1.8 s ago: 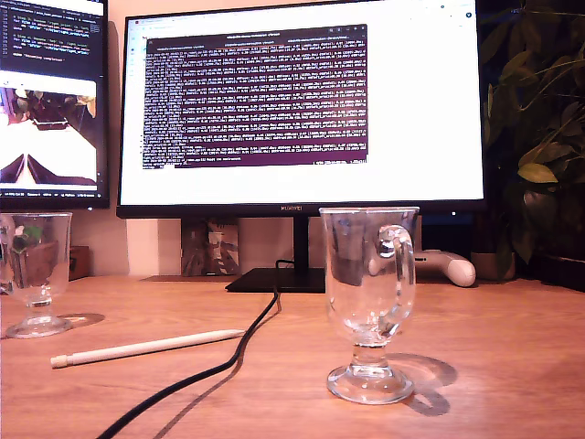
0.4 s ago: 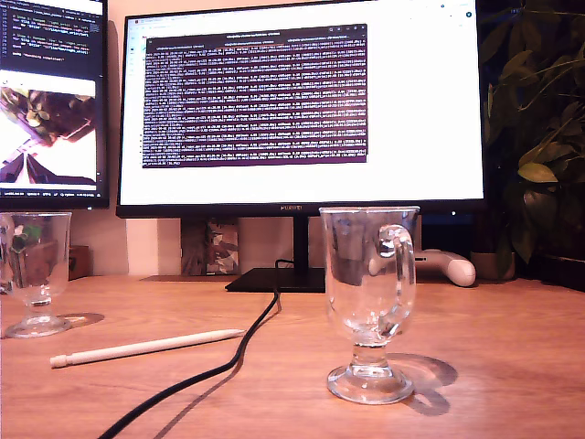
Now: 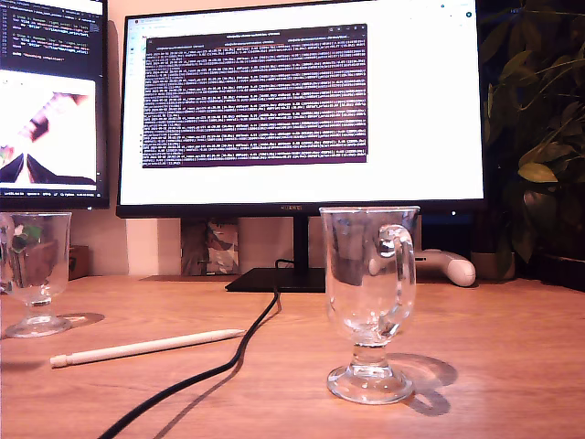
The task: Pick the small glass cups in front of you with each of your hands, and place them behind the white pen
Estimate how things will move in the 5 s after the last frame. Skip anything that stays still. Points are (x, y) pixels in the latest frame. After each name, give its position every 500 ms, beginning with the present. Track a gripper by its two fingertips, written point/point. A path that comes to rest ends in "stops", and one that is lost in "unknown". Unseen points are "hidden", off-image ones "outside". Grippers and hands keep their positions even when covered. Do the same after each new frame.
clear glass cup with handle: (32, 273) (32, 273) (32, 273) (47, 273) (63, 274) (78, 275) (94, 277) (101, 277) stops
left gripper: outside outside outside outside outside (32, 260)/(41, 251) (48, 262)/(57, 253) (40, 278)/(37, 259) (21, 296)/(2, 265) (24, 295)/(3, 264) (26, 292)/(4, 262)
right gripper: outside outside outside outside outside outside outside outside outside (412, 165)/(473, 205) (394, 207)/(454, 238)

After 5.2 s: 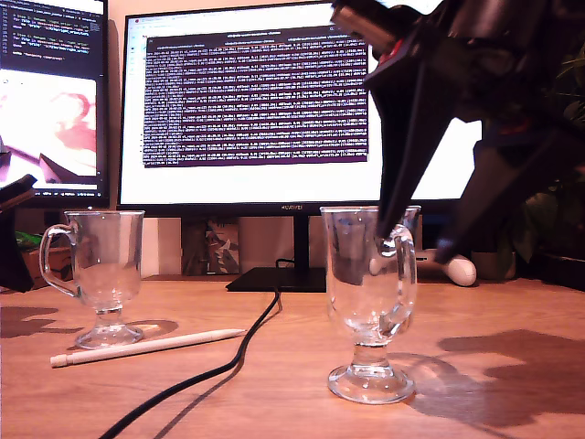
clear glass cup with handle: (370, 301) (367, 299) (345, 275) (299, 209) (254, 227) (238, 234) (221, 241) (210, 248) (207, 255) (199, 264) (192, 271)
right gripper: (382, 236)/(441, 261) (371, 258)/(413, 272) (365, 234)/(384, 231) (319, 179)/(337, 178) (270, 200)/(286, 197) (252, 210)/(268, 206) (234, 220)/(250, 216) (222, 228)/(239, 224) (221, 234)/(236, 230) (209, 241)/(227, 237) (207, 243)/(226, 237)

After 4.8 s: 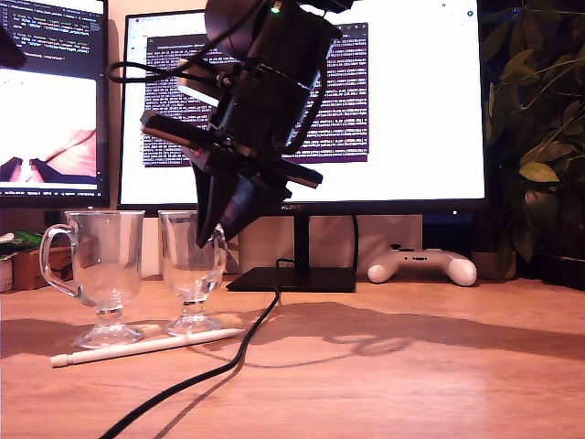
right gripper: (201, 246)/(221, 241) (216, 238)/(232, 232) (232, 230)/(243, 224) (247, 221)/(254, 216) (337, 222)/(345, 218) (427, 222)/(436, 219) outside outside outside outside outside

